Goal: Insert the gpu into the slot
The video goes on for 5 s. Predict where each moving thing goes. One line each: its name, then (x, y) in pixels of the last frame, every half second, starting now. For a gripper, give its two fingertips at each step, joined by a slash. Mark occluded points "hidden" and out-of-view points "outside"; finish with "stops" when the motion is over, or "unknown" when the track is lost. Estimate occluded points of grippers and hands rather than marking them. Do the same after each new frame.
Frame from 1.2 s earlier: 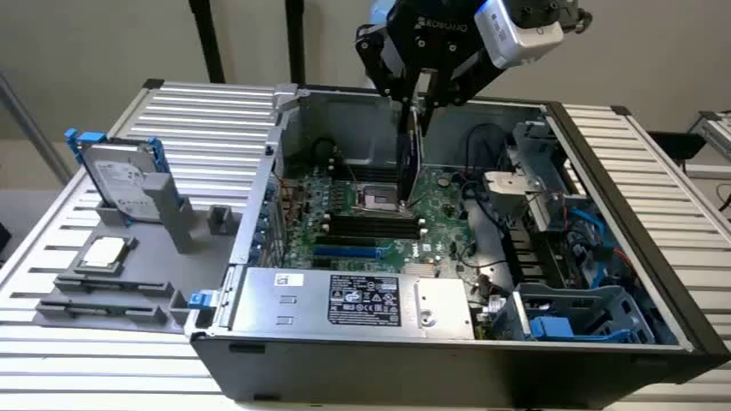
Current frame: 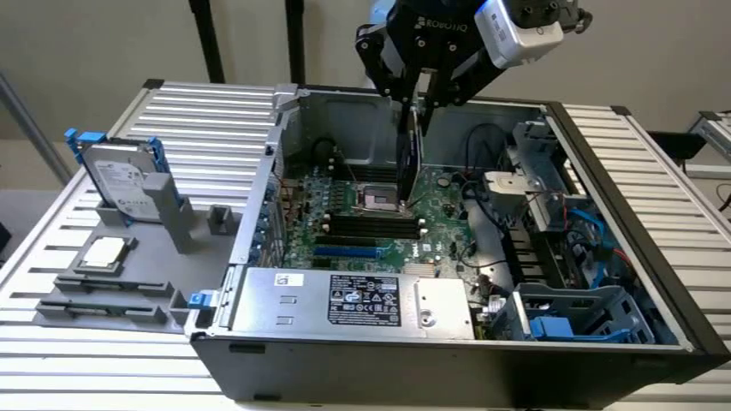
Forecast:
graphics card: (409, 151) (408, 149) (406, 148) (405, 146) (404, 145) (402, 143) (400, 143) (399, 142) stops

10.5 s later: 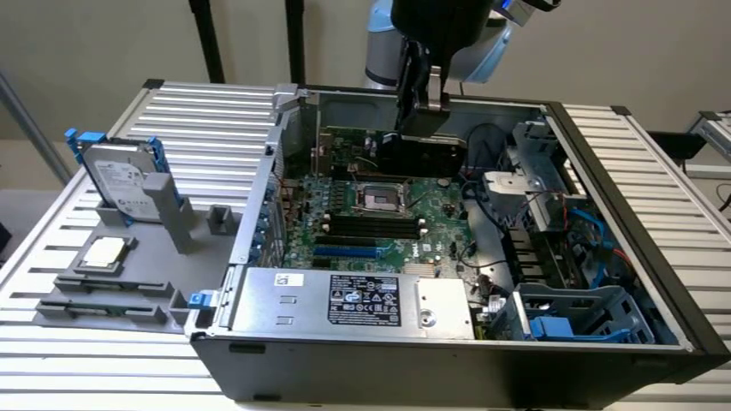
graphics card: (391, 153) (389, 153) (388, 154) (386, 155) (377, 159) (365, 166) (362, 172) (359, 179) (358, 187) (358, 196) (355, 203)
gripper: (401, 139)/(402, 149) (401, 139)/(402, 149) (400, 139)/(402, 149) (396, 141)/(397, 151) (389, 146)/(389, 156) (377, 152)/(377, 162) (371, 158)/(371, 168) (369, 165)/(369, 175) (369, 174)/(369, 184) (368, 183)/(368, 193) (367, 189)/(367, 200)

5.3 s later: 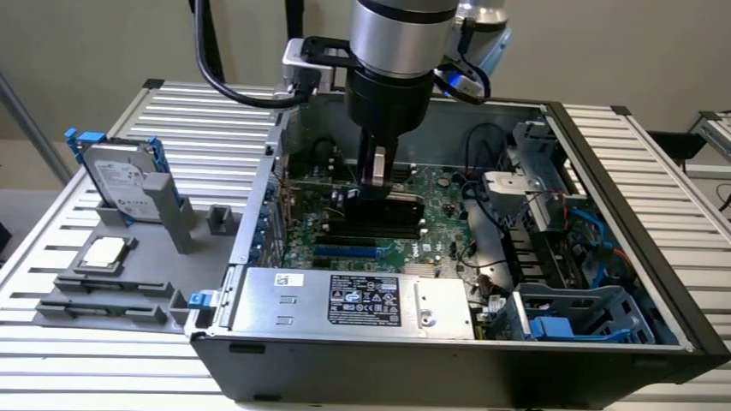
graphics card: (354, 207) (353, 210) (351, 214) (349, 217) (348, 219) (347, 220) (345, 221) (344, 225) stops
gripper: (365, 193)/(365, 203) (359, 198)/(359, 208) (357, 203)/(357, 213) (356, 206)/(355, 216) (355, 207)/(355, 217) (355, 207)/(354, 218) (353, 210)/(352, 220) (352, 213)/(352, 223) stops

